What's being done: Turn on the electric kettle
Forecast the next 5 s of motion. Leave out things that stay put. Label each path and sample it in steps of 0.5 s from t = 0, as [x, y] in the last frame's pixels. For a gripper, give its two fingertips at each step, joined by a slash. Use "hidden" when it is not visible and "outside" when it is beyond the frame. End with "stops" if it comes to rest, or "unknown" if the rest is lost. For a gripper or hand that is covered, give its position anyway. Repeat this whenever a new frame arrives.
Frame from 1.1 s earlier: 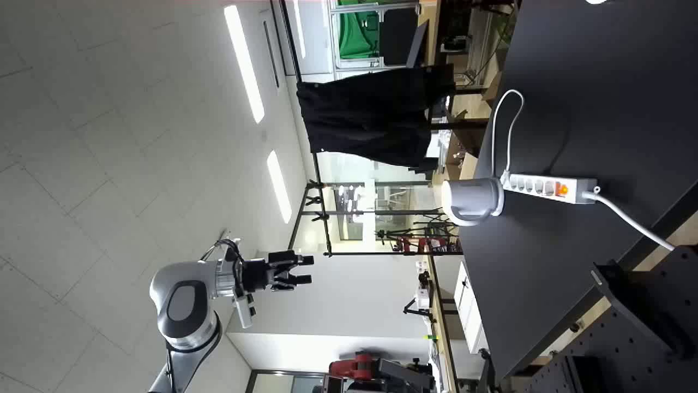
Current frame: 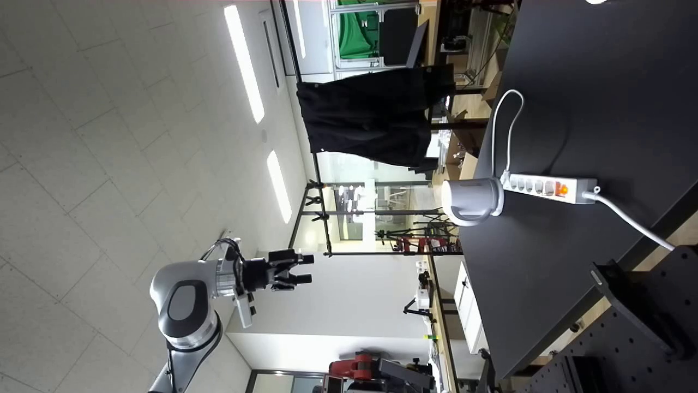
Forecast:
gripper: [313, 259]/[311, 278] [333, 231]/[331, 252] [354, 205]/[352, 227] [355, 202]/[352, 223] [355, 200]/[353, 222] [369, 190]/[366, 210] [385, 204]/[383, 212] [393, 211]/[393, 212] [392, 210]/[392, 211] [409, 212]/[409, 212] [431, 218]/[430, 218]

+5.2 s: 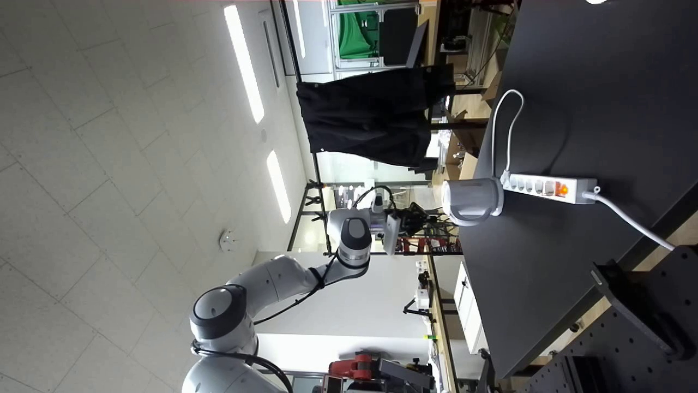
gripper: [436, 219]/[436, 219] [444, 221]/[444, 221] [446, 221]/[446, 221] [443, 220]/[443, 220] [445, 219]/[445, 219] [448, 218]/[448, 218] [450, 216]/[450, 217] [451, 215]/[451, 215] [441, 209]/[441, 209] [420, 200]/[418, 205] [414, 191]/[410, 207]

